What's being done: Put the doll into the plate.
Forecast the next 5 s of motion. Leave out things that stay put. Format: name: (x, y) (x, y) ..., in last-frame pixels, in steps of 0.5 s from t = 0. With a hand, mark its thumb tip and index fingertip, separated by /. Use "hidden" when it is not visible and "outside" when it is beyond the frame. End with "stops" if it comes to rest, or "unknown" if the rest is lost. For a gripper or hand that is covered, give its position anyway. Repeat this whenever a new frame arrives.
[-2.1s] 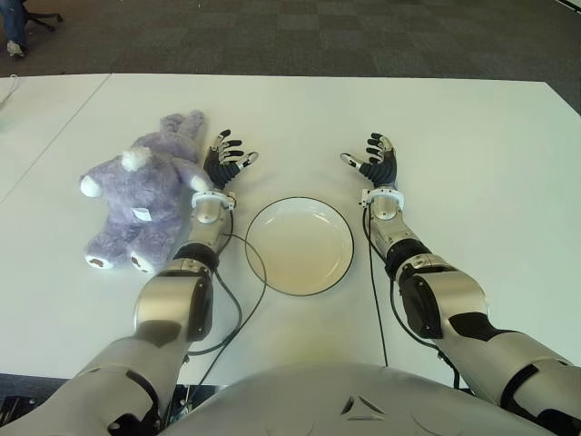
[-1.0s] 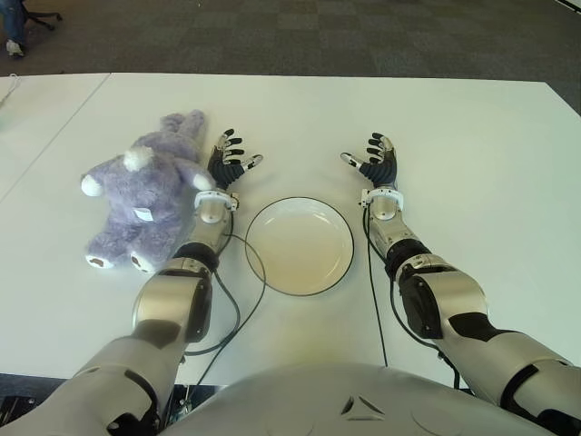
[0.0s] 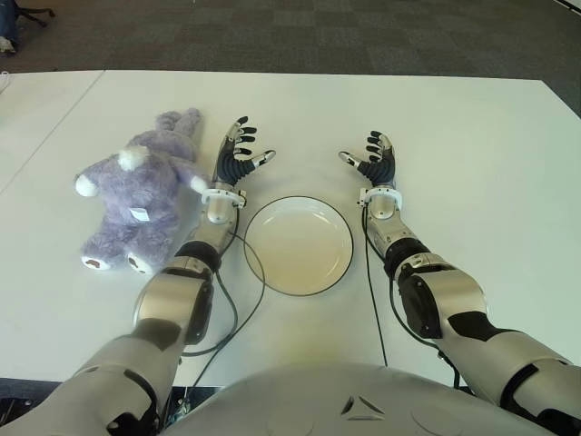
left robot hand: (274, 153)/(246, 118) (272, 145)/(247, 107) (275, 127)/(250, 84) (280, 106)/(255, 56) (286, 86)/(264, 31) (290, 73)/(268, 14) (287, 68)/(265, 2) (270, 76)/(248, 9) (251, 73)/(223, 15) (245, 91)/(220, 54) (242, 93)/(216, 52)

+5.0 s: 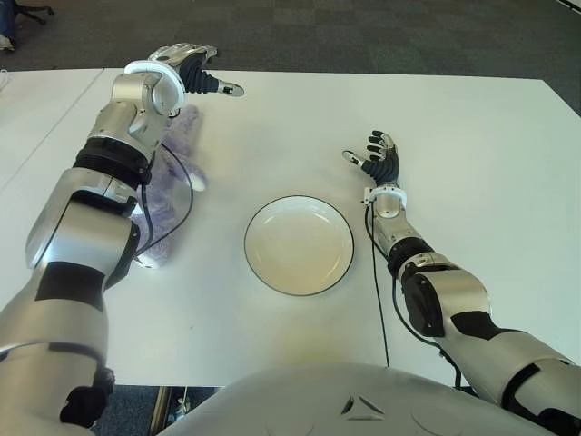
purple plush bunny: (140, 188) (140, 188) (140, 188) (140, 188) (140, 188) (140, 188) (138, 188) (136, 189) (130, 193) (128, 195) (126, 196)
left robot hand: (242, 93)/(216, 52) (233, 118)/(215, 83) (223, 129)/(206, 94) (220, 134)/(201, 96) (213, 138)/(190, 99) (207, 143)/(182, 103) (195, 150)/(168, 110) (182, 157)/(153, 117) (173, 167)/(143, 128) (172, 171)/(142, 131) (171, 174)/(142, 133)
right robot hand: (344, 153)/(373, 133) (344, 153)/(374, 133) (346, 153)/(374, 134) (349, 152)/(377, 134) (353, 150)/(379, 134) (355, 150)/(381, 134) (357, 149)/(384, 134) (360, 149)/(386, 134) stops

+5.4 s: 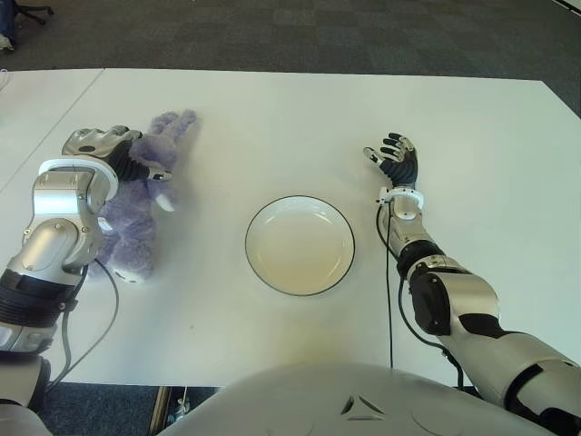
purple plush bunny: (124, 198) (124, 199) (122, 207) (120, 219) (119, 223) stops
left robot hand: (170, 177)/(142, 135) (171, 178)/(144, 137) (170, 178)/(146, 136) (167, 175)/(148, 132) (160, 172)/(143, 124) (154, 168)/(141, 118) (148, 173)/(143, 122) (145, 184)/(145, 133) (144, 196)/(148, 144) (144, 207)/(150, 155) (148, 215)/(155, 164)

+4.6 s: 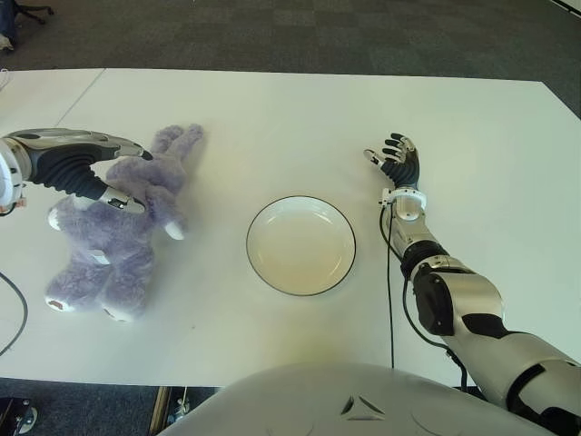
purple plush bunny: (119, 223) (119, 223) (120, 223) (127, 214) (130, 198) (126, 185) (120, 181) (119, 182) (116, 182) (114, 184) (112, 185)
left robot hand: (143, 210)/(151, 157) (149, 216)/(156, 166) (162, 225)/(162, 177) (179, 220)/(172, 174) (188, 205)/(174, 162) (190, 195)/(172, 154) (186, 192)/(169, 152) (180, 190)/(172, 154) (166, 184)/(169, 159) (164, 181)/(163, 161) (165, 180)/(159, 157)

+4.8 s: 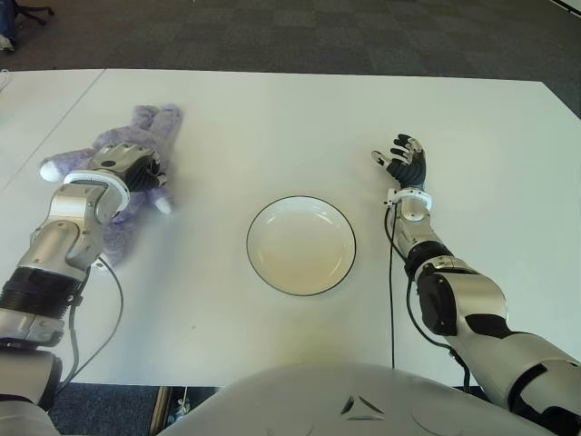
purple plush bunny: (113, 185) (111, 186) (109, 186) (108, 186) (108, 186) (108, 186) (108, 186) (108, 186) (109, 186) (116, 184) (131, 180)
left robot hand: (165, 180)/(158, 159) (165, 180)/(160, 154) (165, 180)/(161, 150) (155, 167)/(148, 128) (132, 136)/(112, 79) (110, 108)/(72, 34) (54, 71)/(9, 0) outside outside (26, 150)/(14, 159) (62, 151)/(48, 157)

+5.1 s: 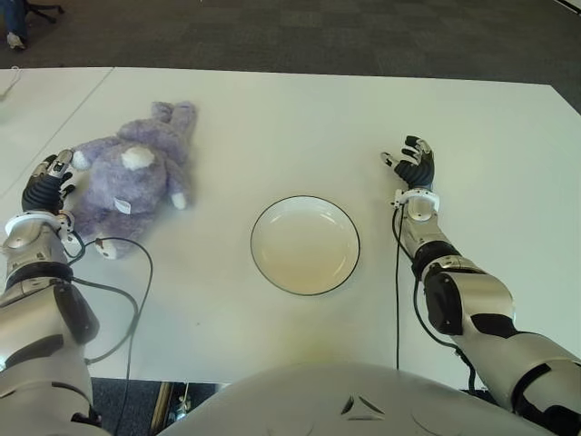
purple plush bunny: (134, 179) (149, 173) (166, 168) (185, 165) (205, 163) (220, 170) (233, 175) (239, 175) (245, 175) (252, 173) (253, 171)
left robot hand: (69, 152)/(54, 157) (89, 145)/(76, 151) (112, 140)/(101, 145) (148, 141)/(137, 141) (184, 142)/(172, 138) (192, 150)/(195, 150) (200, 157)/(215, 159) (208, 156)/(224, 159) (223, 161)/(226, 149) (241, 175)/(233, 142) (242, 184)/(244, 141)

